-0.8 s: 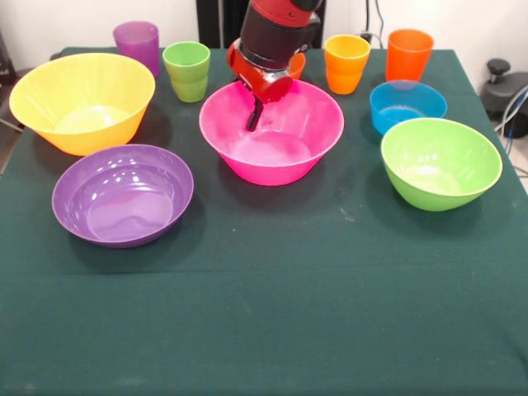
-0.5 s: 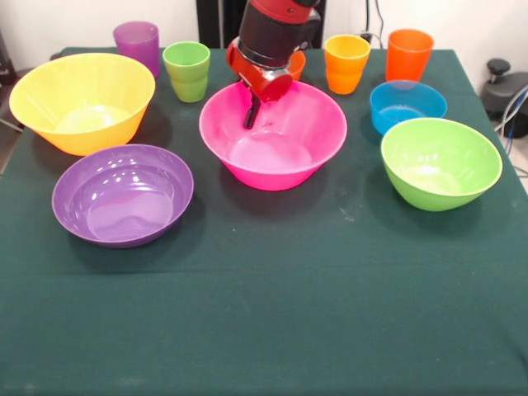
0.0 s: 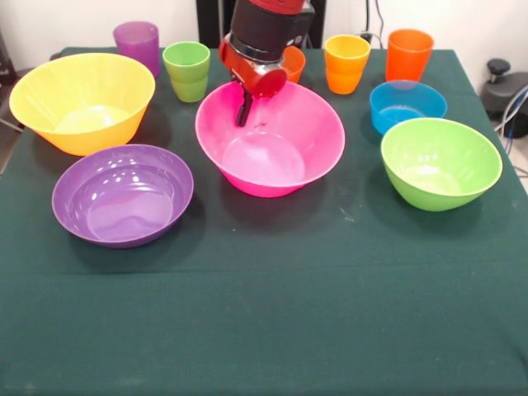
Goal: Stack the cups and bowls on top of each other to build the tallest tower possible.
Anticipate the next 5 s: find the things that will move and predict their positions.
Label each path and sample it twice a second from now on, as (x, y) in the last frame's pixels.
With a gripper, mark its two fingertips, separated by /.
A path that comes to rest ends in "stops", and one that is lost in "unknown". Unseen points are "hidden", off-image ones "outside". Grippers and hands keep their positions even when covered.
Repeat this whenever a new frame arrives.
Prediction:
pink bowl: (270, 138) (271, 137) (269, 138) (267, 139) (270, 142) (272, 144) (272, 144) (275, 145) (281, 140) (286, 134) (291, 127)
robot gripper: (240, 125)/(235, 116) (242, 117)/(238, 108) (244, 119)/(232, 103) (245, 121)/(227, 98) (242, 117)/(231, 101) (239, 113)/(234, 104) (238, 113)/(233, 104) (240, 107)/(236, 98) (245, 98)/(241, 90) (247, 92)/(243, 84) (248, 87)/(244, 79)

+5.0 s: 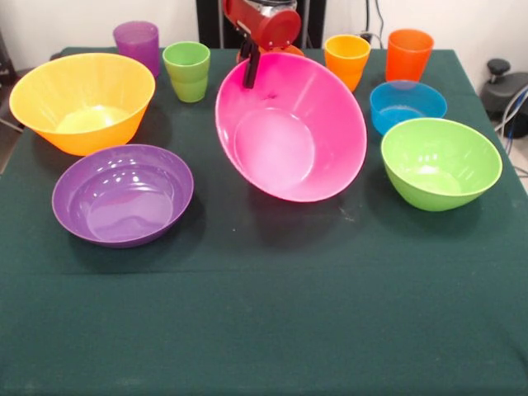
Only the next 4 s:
pink bowl: (291, 127) (294, 104) (281, 80) (237, 66) (211, 64) (196, 73) (169, 89) (153, 111) (145, 134)
robot gripper: (248, 87)/(244, 79) (250, 64)/(246, 56) (237, 39)/(233, 32) (198, 23)/(195, 16) (172, 21)/(169, 14) (155, 30)/(152, 22) (129, 44)/(127, 36) (113, 64)/(111, 56) (107, 86)/(105, 78)

